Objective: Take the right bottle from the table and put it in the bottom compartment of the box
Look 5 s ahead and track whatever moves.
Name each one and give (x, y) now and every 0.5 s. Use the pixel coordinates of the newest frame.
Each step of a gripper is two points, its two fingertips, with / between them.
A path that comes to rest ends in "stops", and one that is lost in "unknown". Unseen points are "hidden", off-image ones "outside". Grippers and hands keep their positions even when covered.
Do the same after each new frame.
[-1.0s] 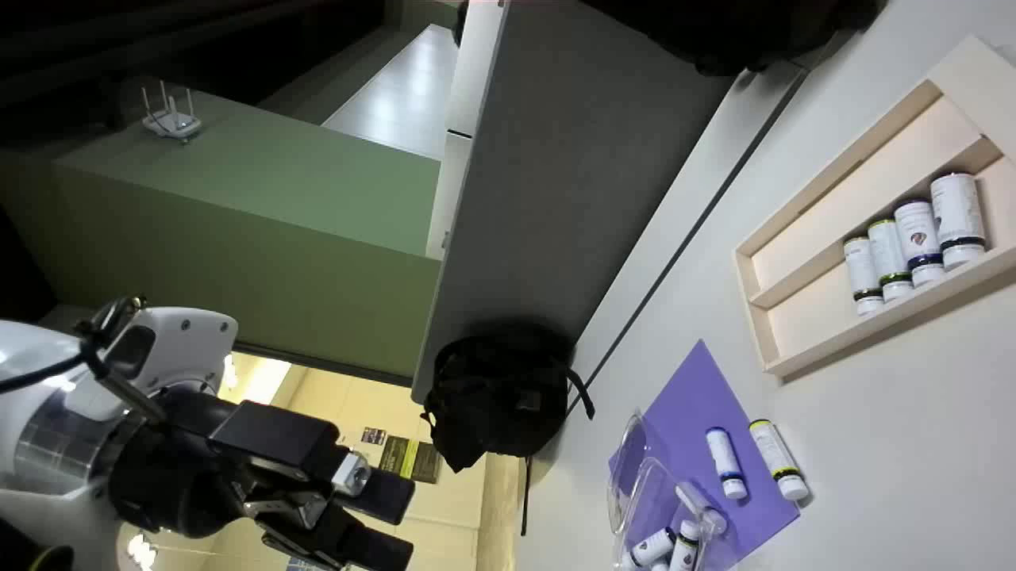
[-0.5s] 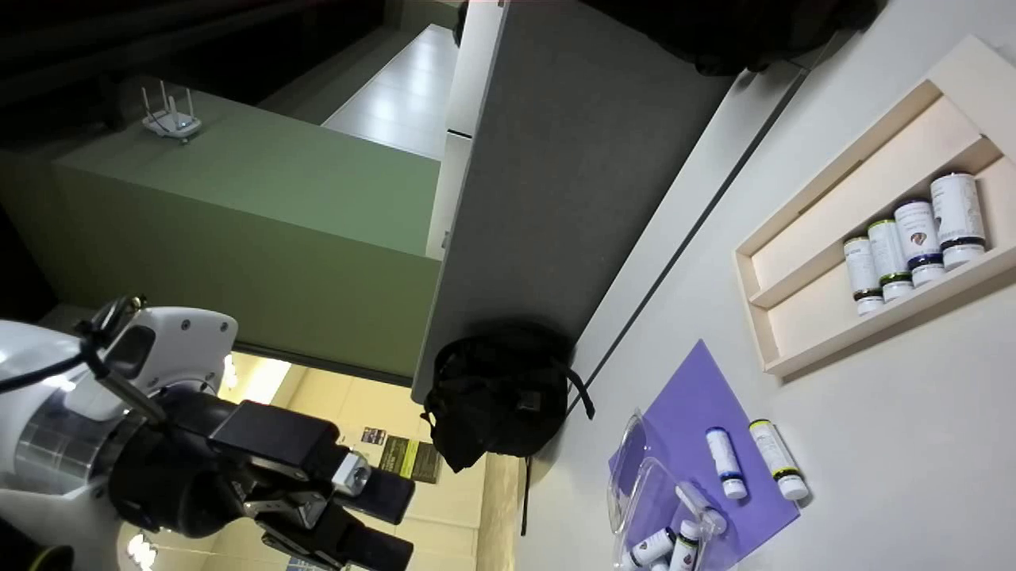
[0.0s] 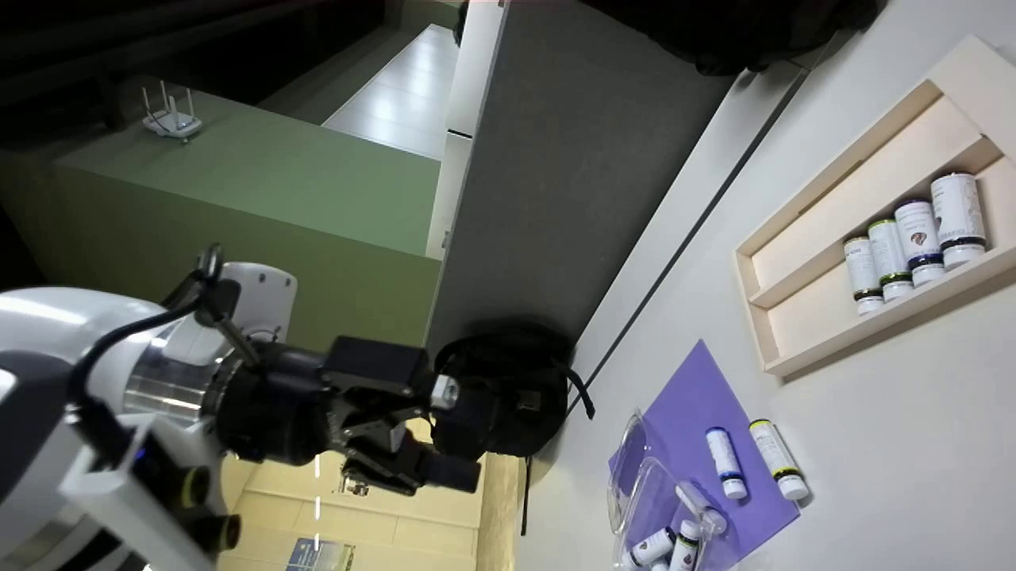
white bottle with yellow bands: (778, 460) (778, 460) (778, 460) (778, 460) (778, 460) (778, 460) (770, 444) (743, 374) (739, 352) (768, 305) (788, 307)
gripper: (492, 409)/(477, 472) (561, 376)/(535, 441) (578, 336)/(552, 398) (712, 329)/(663, 371) (781, 409)/(723, 437) (796, 431)/(752, 451) (782, 426)/(758, 437) (748, 338)/(725, 353) (750, 336)/(727, 351) (775, 280)/(751, 297) (797, 283)/(774, 300)

